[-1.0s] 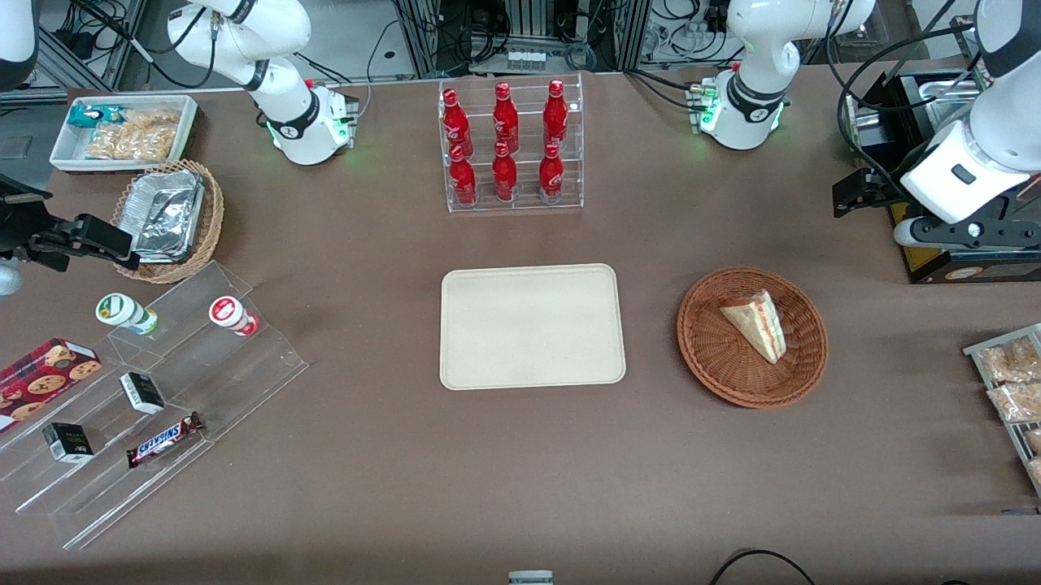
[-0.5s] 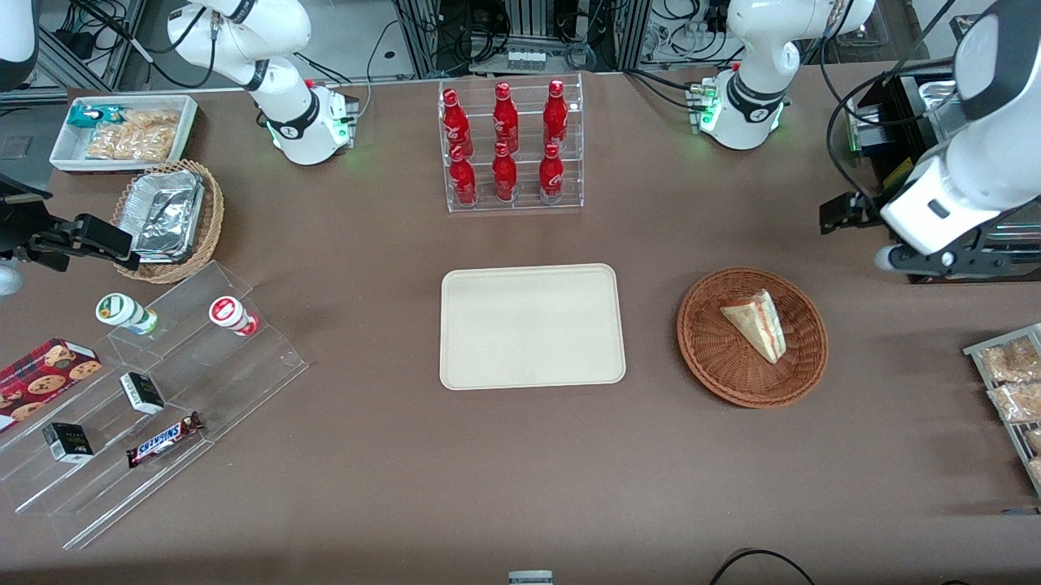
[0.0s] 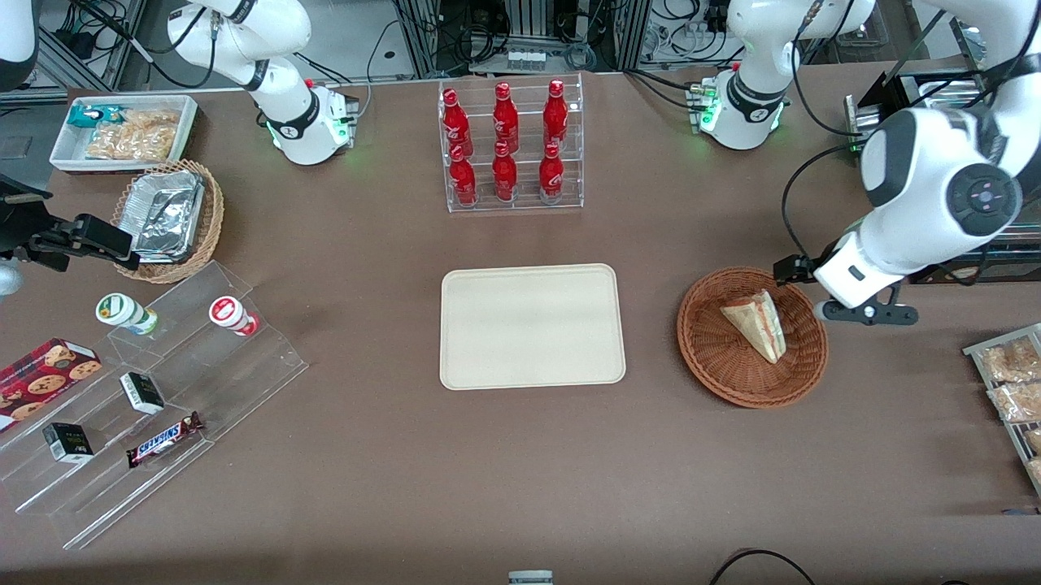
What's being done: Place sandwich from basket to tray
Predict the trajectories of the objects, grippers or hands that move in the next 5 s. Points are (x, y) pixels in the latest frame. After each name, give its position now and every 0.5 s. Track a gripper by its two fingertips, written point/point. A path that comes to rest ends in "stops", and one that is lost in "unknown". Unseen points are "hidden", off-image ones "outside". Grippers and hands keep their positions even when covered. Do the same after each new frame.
triangular sandwich: (756, 325) (756, 325) (756, 325) (758, 326) (750, 333) (665, 341) (597, 336) (538, 327) stops
gripper: (780, 283)/(833, 287) (761, 310)/(803, 296) (752, 322)/(781, 295) (745, 320)/(763, 305) (755, 314)/(762, 311) (662, 318)/(669, 317) (567, 304)/(574, 303) (535, 307)/(542, 306) (523, 314)/(544, 311) (524, 311)/(570, 303) (597, 333)/(643, 313)

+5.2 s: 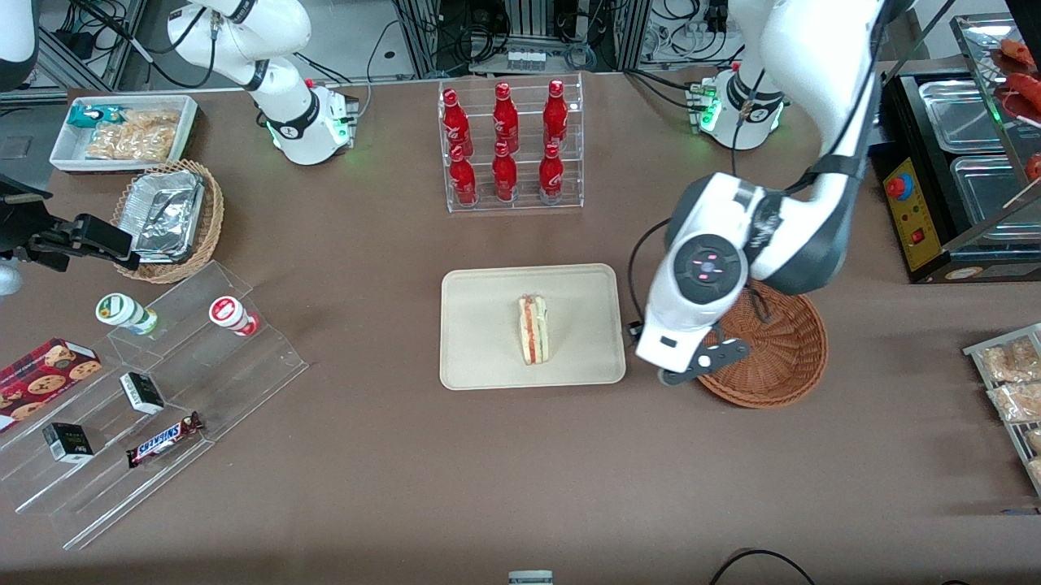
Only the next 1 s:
gripper: (642, 338)/(690, 319) (732, 307)/(786, 295) (815, 250)/(877, 248)

